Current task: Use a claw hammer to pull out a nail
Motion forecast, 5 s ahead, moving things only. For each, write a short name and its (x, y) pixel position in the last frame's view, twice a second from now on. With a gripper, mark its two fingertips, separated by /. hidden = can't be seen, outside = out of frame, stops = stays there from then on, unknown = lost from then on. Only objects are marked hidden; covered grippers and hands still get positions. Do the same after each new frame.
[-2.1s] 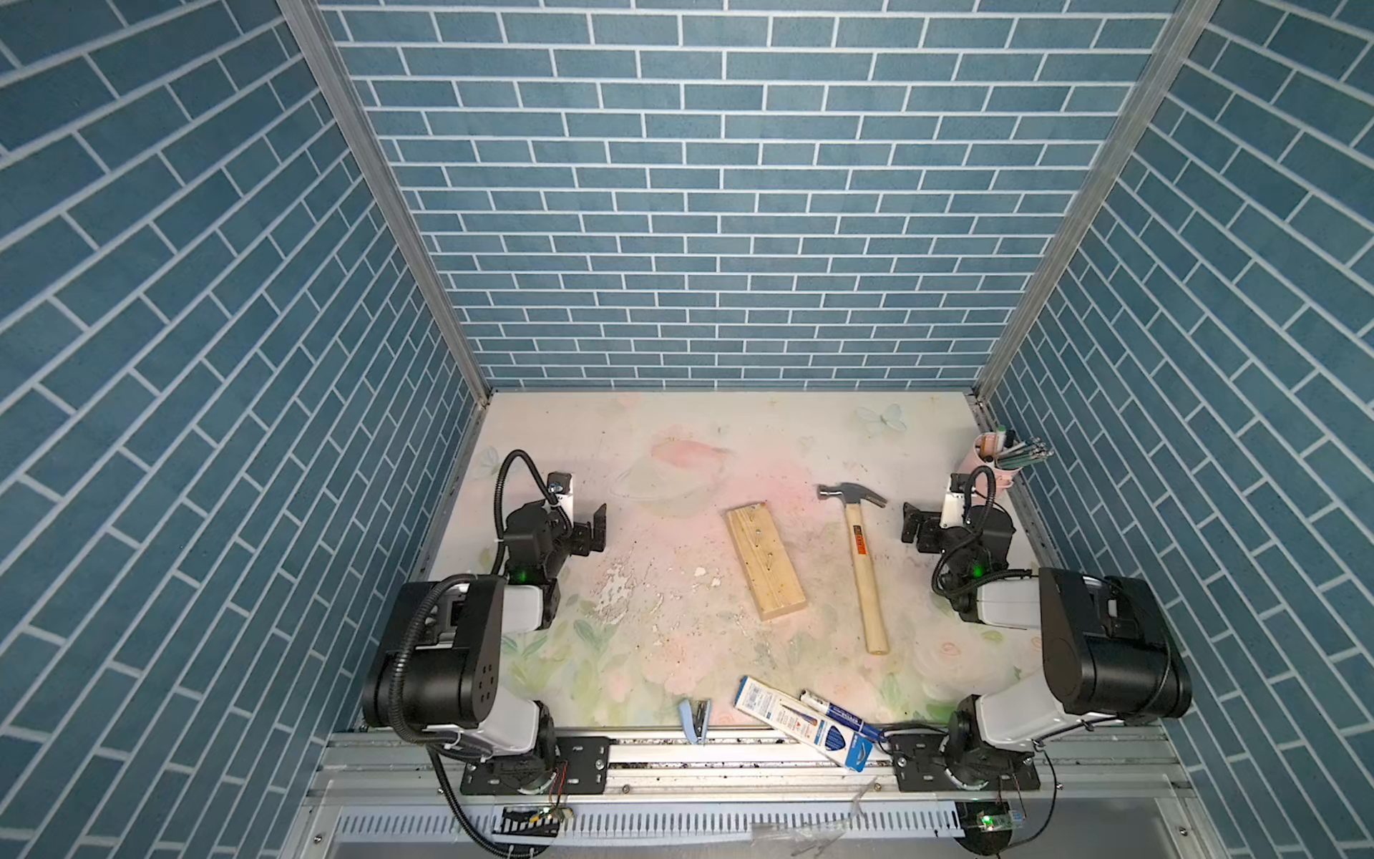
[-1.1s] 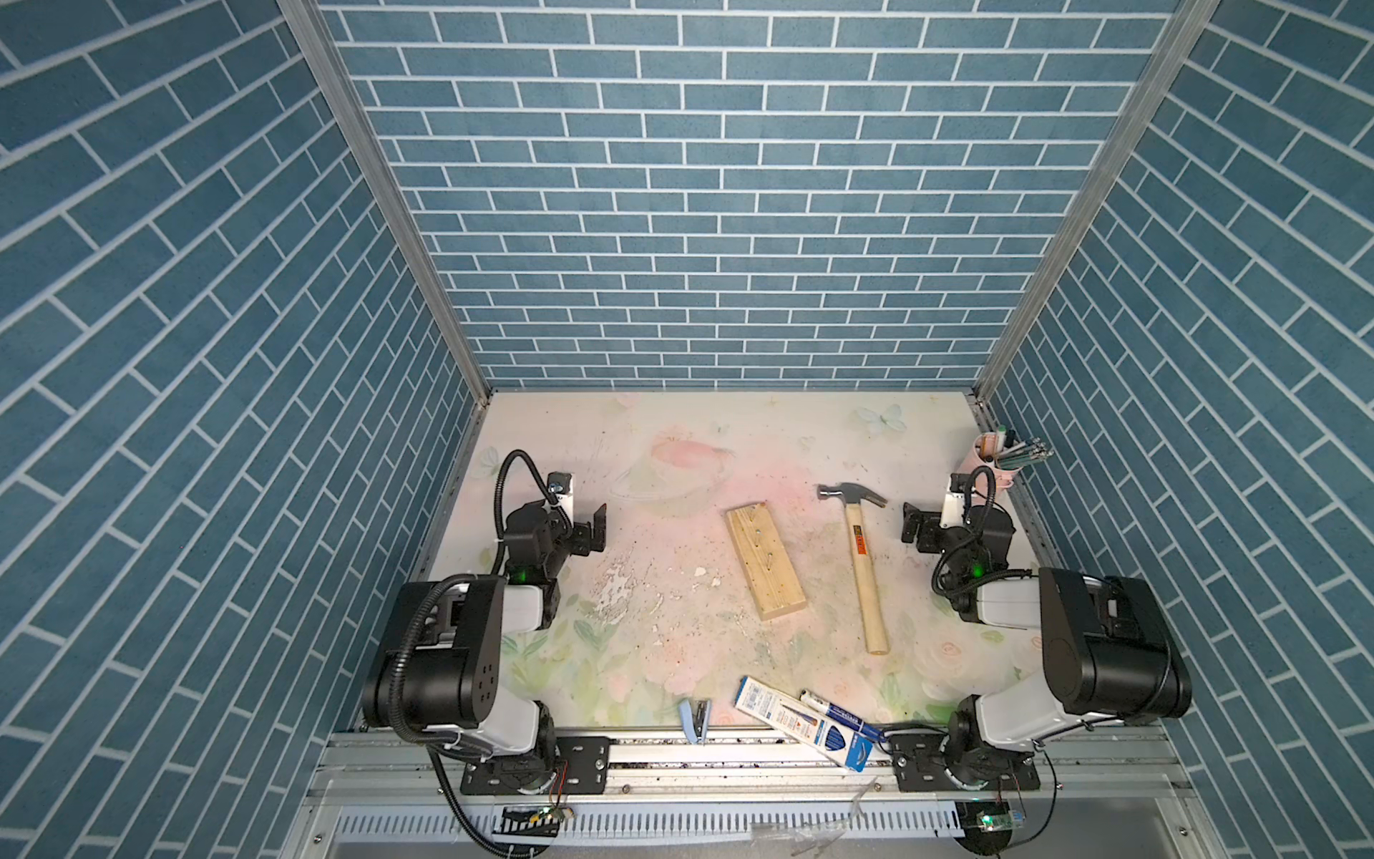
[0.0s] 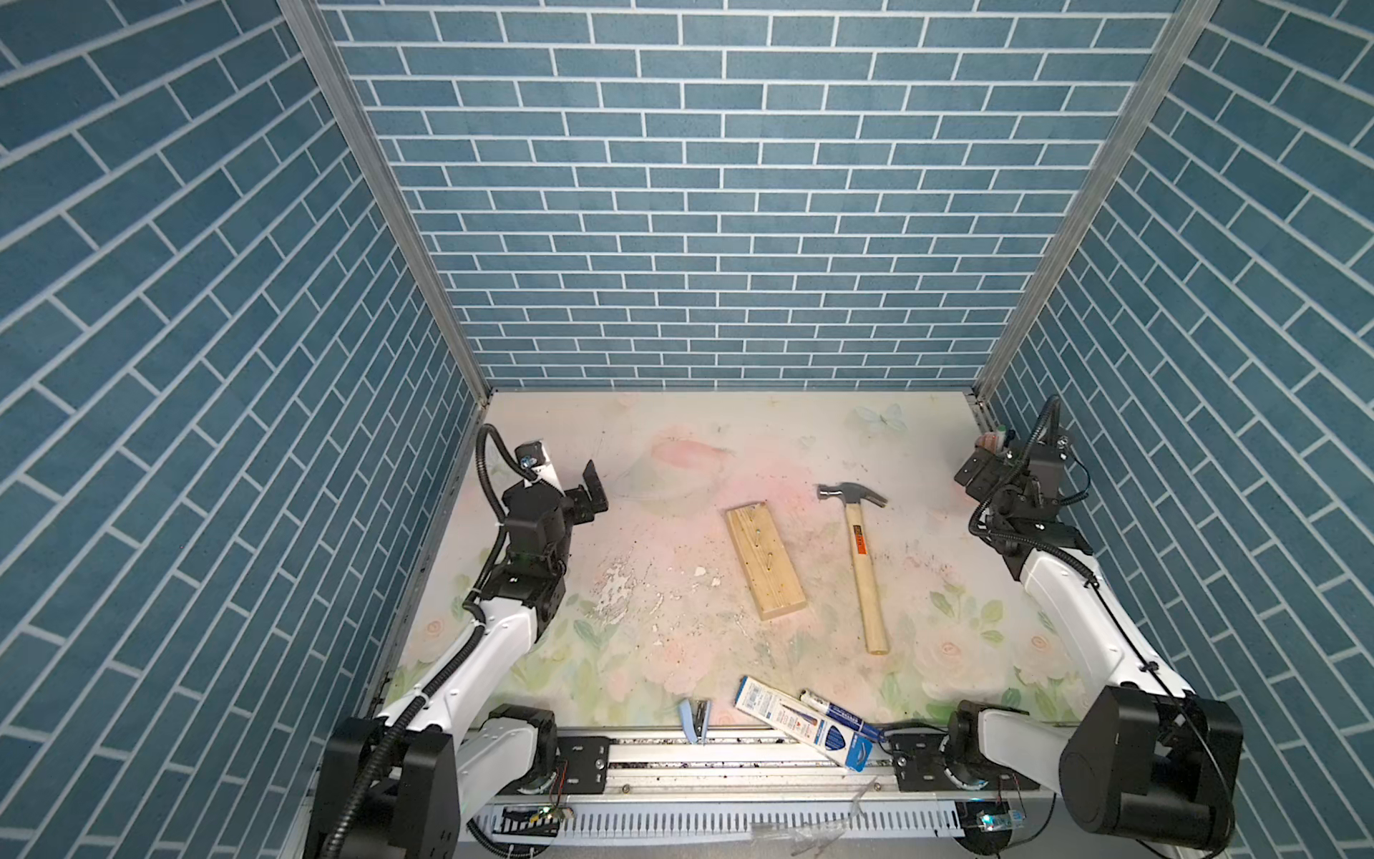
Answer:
claw hammer with wooden handle: (861, 558) (861, 558) (861, 558) (861, 558) (861, 558) (861, 558) (861, 558) (863, 557) (858, 552) (835, 552) (812, 557)
left gripper: (593, 462)/(605, 507) (662, 437)/(663, 478) (687, 457)/(681, 496) (701, 479)/(691, 515) (704, 484)/(693, 521) (703, 487)/(693, 524) (702, 487)/(691, 524) (698, 484)/(692, 519) (692, 474)/(697, 505) (696, 462)/(715, 487) (705, 460)/(728, 485)
right gripper: (973, 451)/(958, 481) (940, 445)/(927, 480) (882, 470)/(878, 506) (861, 482)/(859, 515) (846, 486)/(845, 515) (842, 498)/(848, 519) (844, 508)/(861, 517) (843, 510)/(860, 514) (833, 507)/(850, 509) (801, 518)/(818, 511) (772, 534)/(789, 525)

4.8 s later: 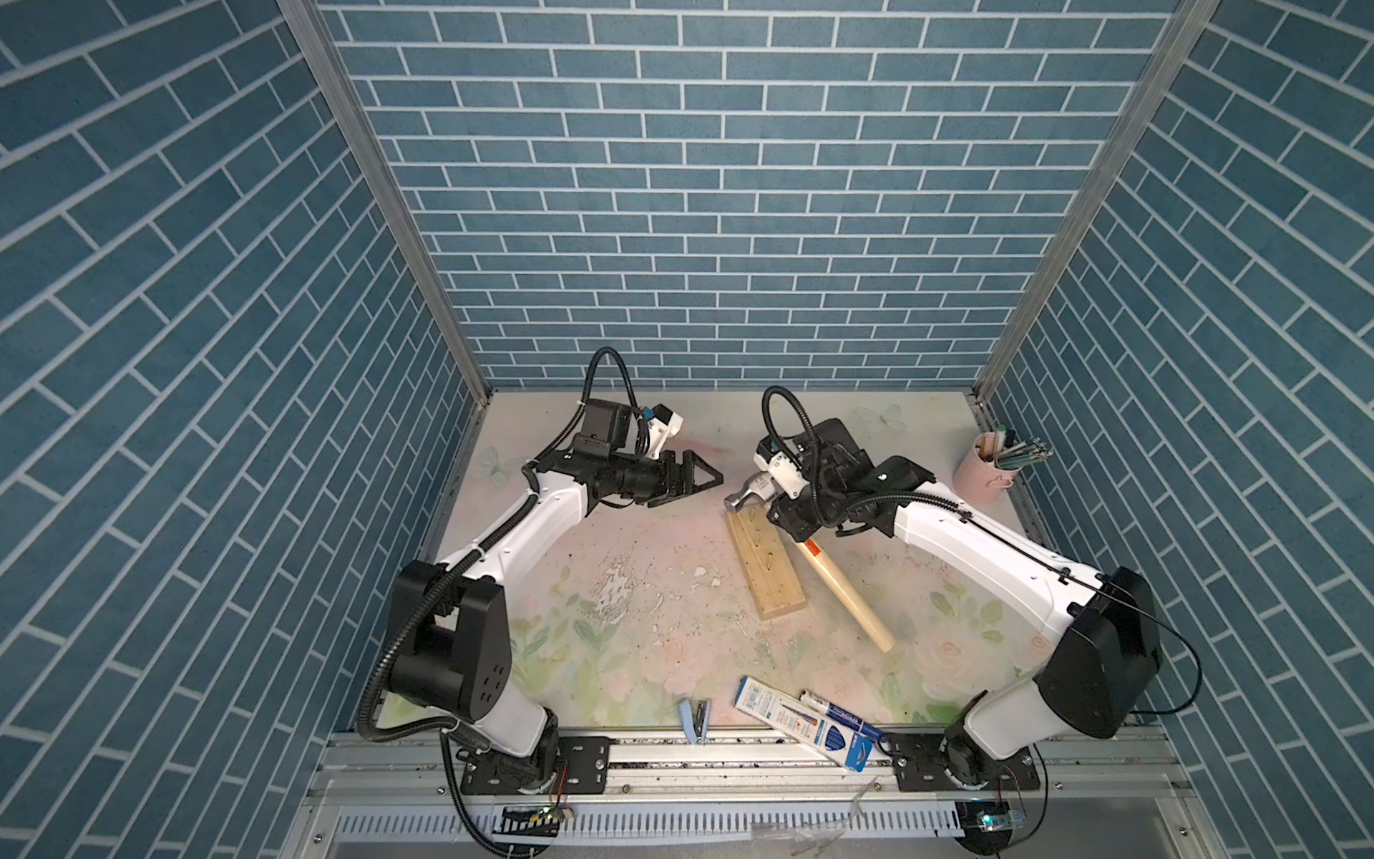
claw hammer with wooden handle: (820, 554) (799, 563) (799, 560) (801, 565) (797, 556) (791, 554) (786, 547) (769, 522) (758, 491) (747, 461) (743, 435)
left gripper: (698, 455)/(724, 481) (715, 468)/(734, 492) (726, 481)/(741, 505) (728, 481)/(741, 505) (728, 485)/(739, 507) (728, 494)/(733, 509) (728, 493)/(732, 505) (719, 481)/(724, 492) (714, 465)/(716, 476) (701, 445)/(701, 457) (691, 425)/(691, 439)
right gripper: (781, 530)/(799, 522) (758, 539)/(775, 530) (756, 539)/(771, 530) (756, 545)/(771, 537) (751, 537)/(766, 530) (750, 537)/(765, 529) (741, 533)/(760, 525) (734, 520)/(760, 511) (754, 477)/(774, 493) (761, 458)/(781, 478) (748, 443)/(768, 456)

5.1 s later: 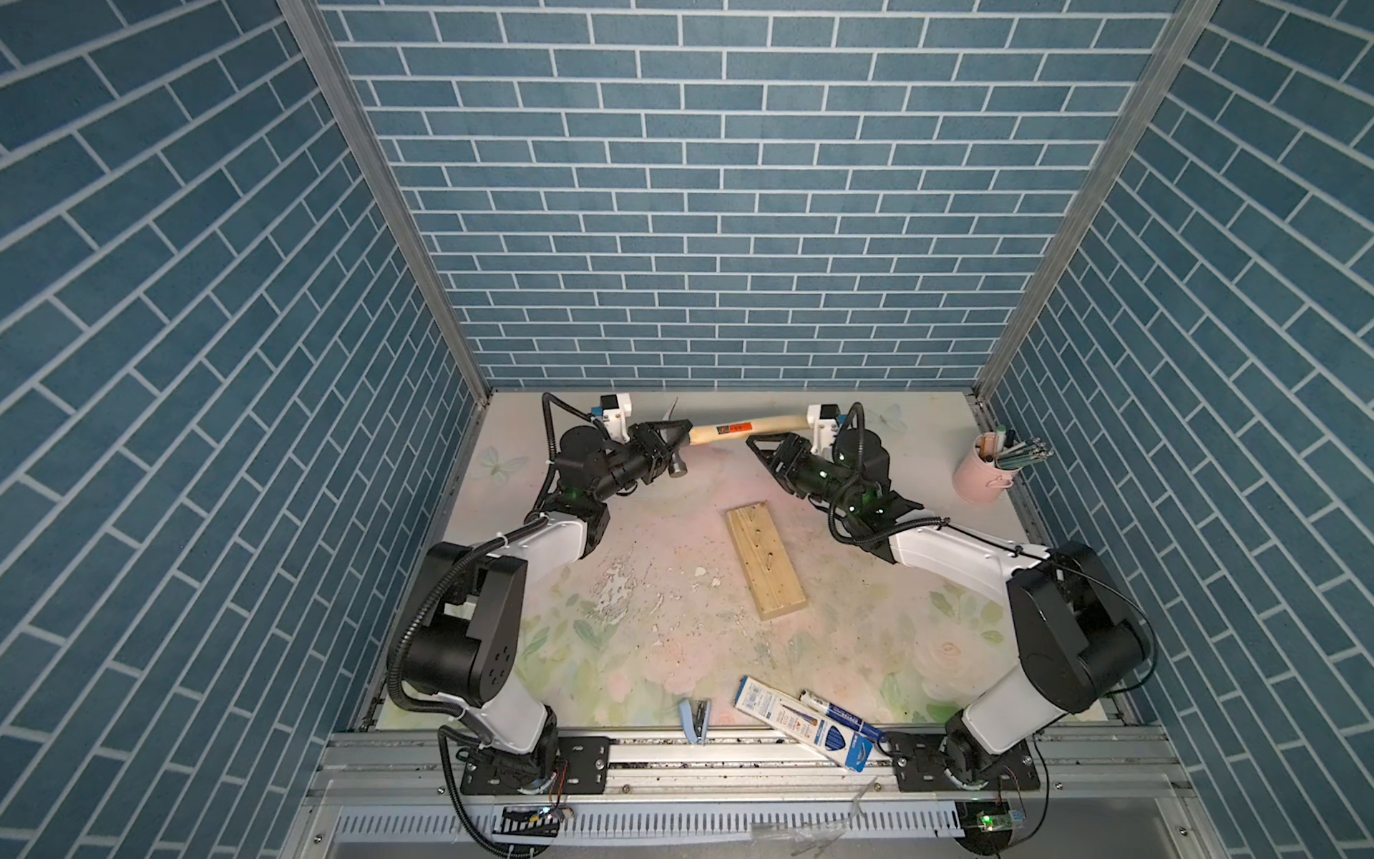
left gripper: (689, 421)/(689, 436) (685, 414)/(685, 432) (683, 414)/(683, 432) (681, 417)/(683, 434) (686, 436)/(690, 450) (699, 447)/(704, 460) (706, 453)/(708, 466) (709, 458)/(711, 471) (713, 462)/(715, 475) (708, 455)/(715, 472) (689, 447)/(687, 462)
right gripper: (745, 440)/(764, 451) (743, 432)/(758, 442) (739, 417)/(747, 434) (736, 408)/(743, 427) (729, 406)/(739, 428) (726, 402)/(739, 429) (724, 404)/(739, 432) (721, 407)/(736, 432) (717, 410)/(732, 436) (715, 414)/(730, 438) (726, 410)/(741, 434)

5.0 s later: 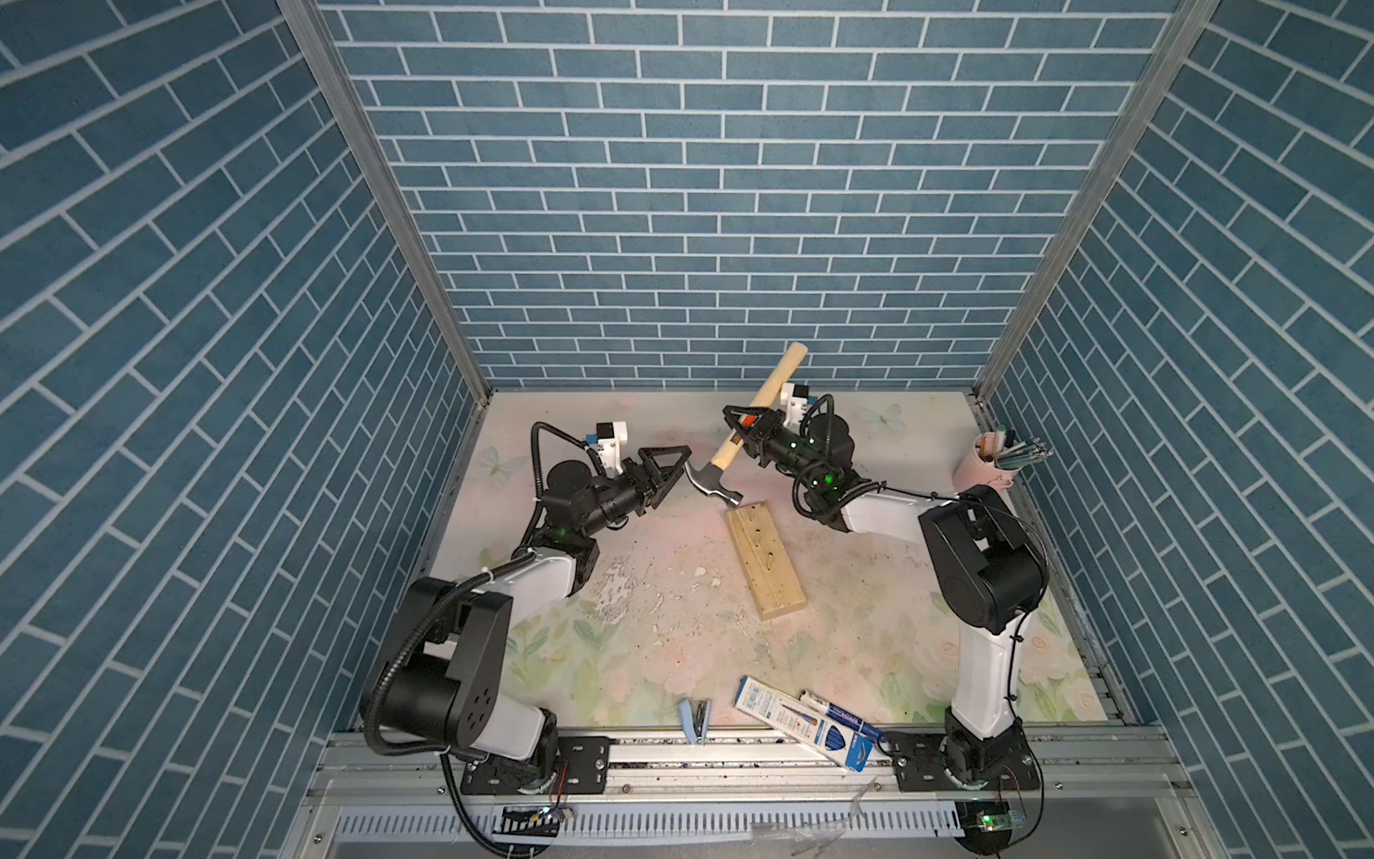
claw hammer with wooden handle: (747, 427) (766, 419) (779, 423) (786, 445) (768, 485) (757, 510) (754, 515) (754, 521) stops
left gripper: (689, 447)/(687, 462) (672, 449)/(670, 460) (674, 462)/(672, 470) (687, 475)/(685, 485) (698, 488)/(698, 501) (707, 503)/(707, 515) (713, 514)/(713, 525) (722, 529)/(722, 540) (732, 541)/(732, 553) (742, 551)/(742, 562) (747, 557)/(745, 569)
right gripper: (726, 410)/(741, 434) (745, 399)/(760, 423) (754, 412)/(769, 432) (758, 440)/(775, 460) (743, 484)/(763, 497) (735, 512)/(757, 521) (732, 517)/(754, 525) (730, 525)/(754, 532) stops

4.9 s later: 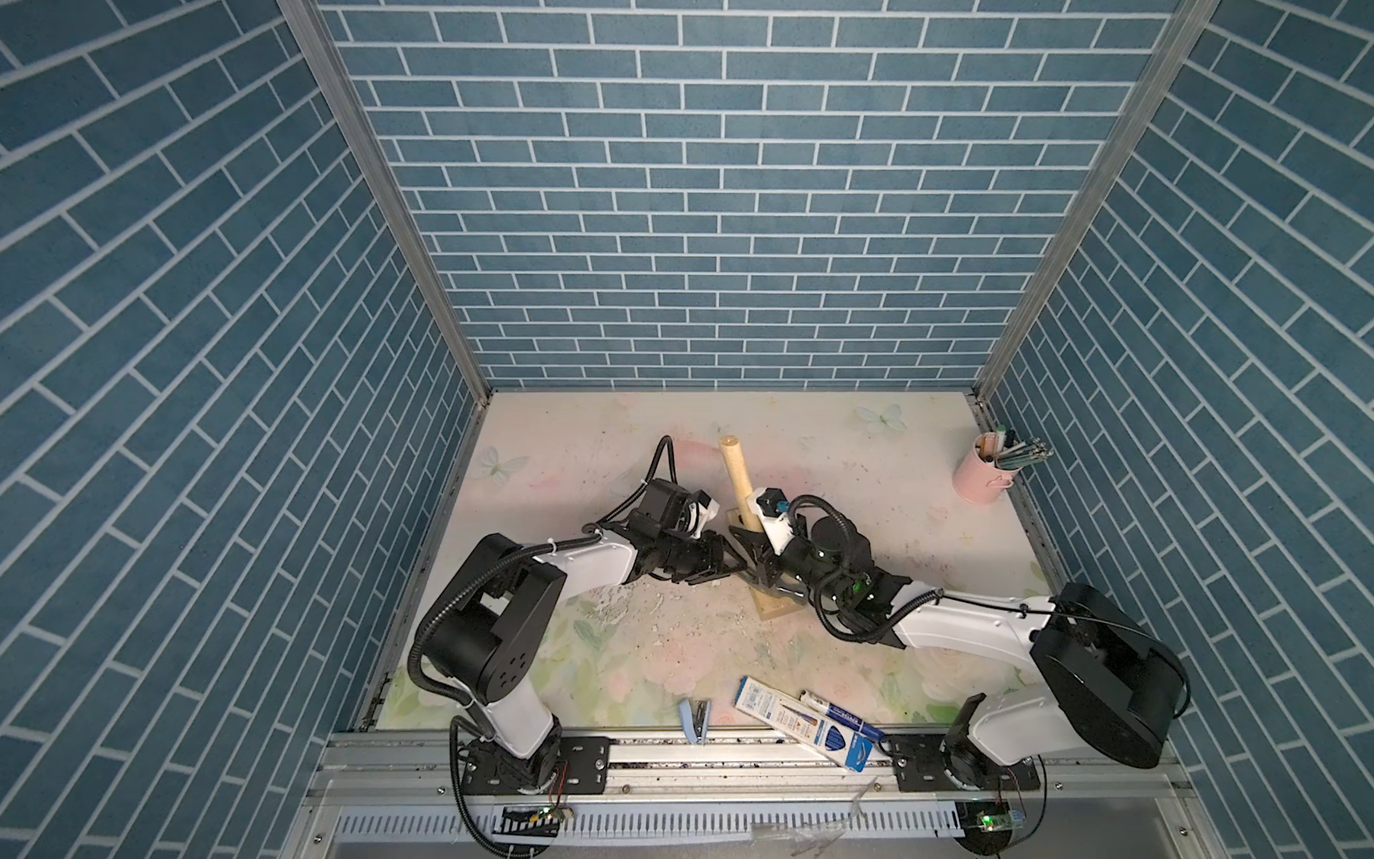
claw hammer with wooden handle: (754, 526) (754, 526) (754, 526) (755, 526) (759, 527) (763, 528) (768, 532) (771, 535) stops
right gripper: (728, 530)/(754, 537) (728, 530)/(754, 537) (728, 530)/(754, 537) (729, 527)/(755, 533) (729, 524)/(757, 526) (728, 521)/(759, 519) (728, 504)/(756, 489) (728, 492)/(754, 470) (739, 503)/(762, 479) (754, 513)/(777, 492) (764, 517)/(788, 497)

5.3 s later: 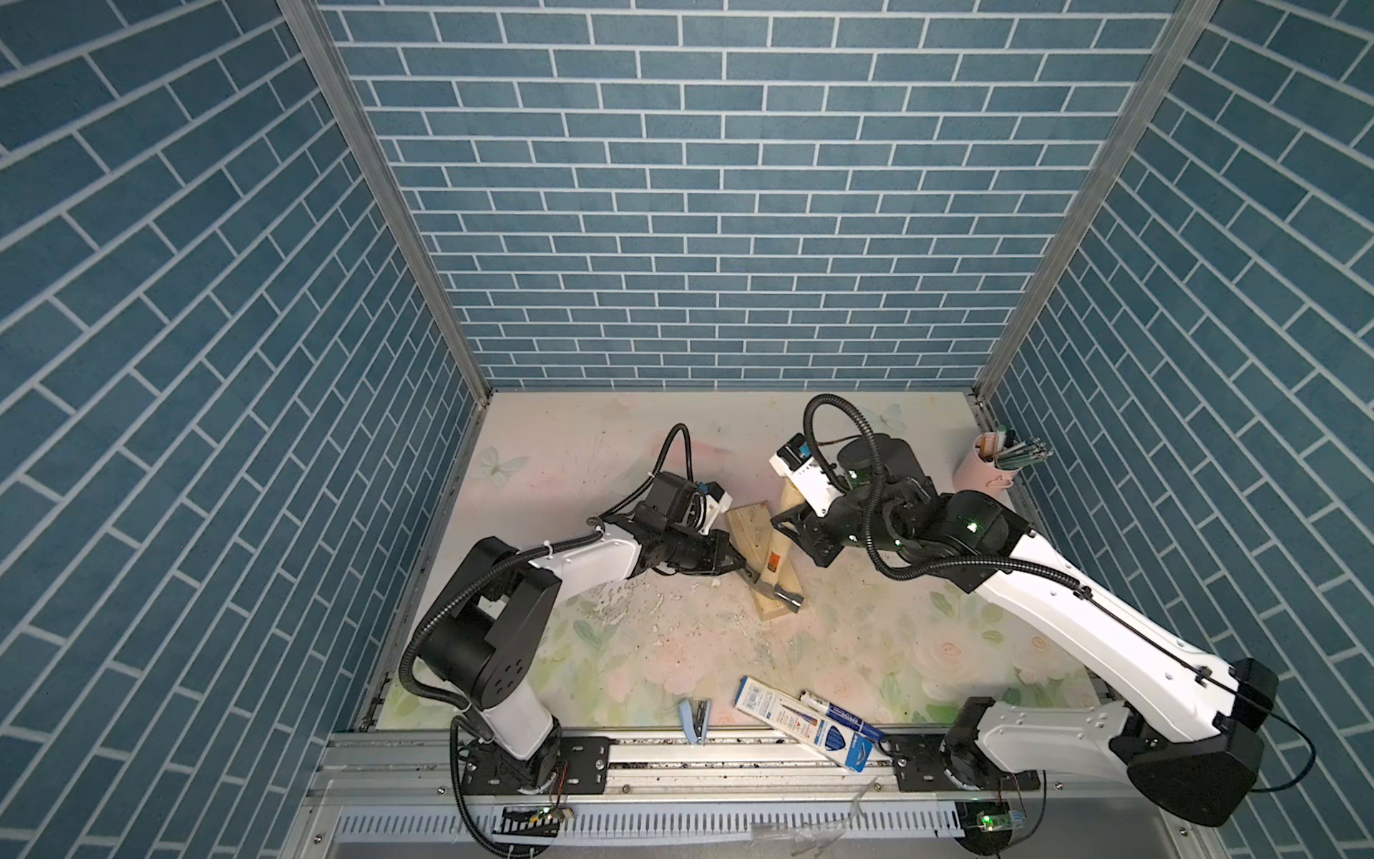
claw hammer with wooden handle: (781, 541) (781, 541) (779, 539) (778, 539) (777, 539) (782, 541) (787, 543) (802, 544) (814, 544) (805, 536) (803, 533)
left gripper: (745, 558)/(745, 569) (745, 558)/(745, 569) (745, 558)/(745, 569) (745, 558)/(745, 569) (745, 558)/(745, 569) (745, 549)/(744, 560) (745, 541)/(743, 551) (745, 534)/(742, 544) (744, 527)/(740, 538) stops
right gripper: (771, 520)/(794, 500) (771, 520)/(794, 503) (769, 520)/(790, 505) (767, 517)/(787, 505) (767, 516)/(786, 505) (771, 518)/(792, 507) (776, 521)/(798, 509) (789, 520)/(810, 508) (798, 515)/(819, 505) (785, 504)/(806, 495) (781, 503)/(803, 492)

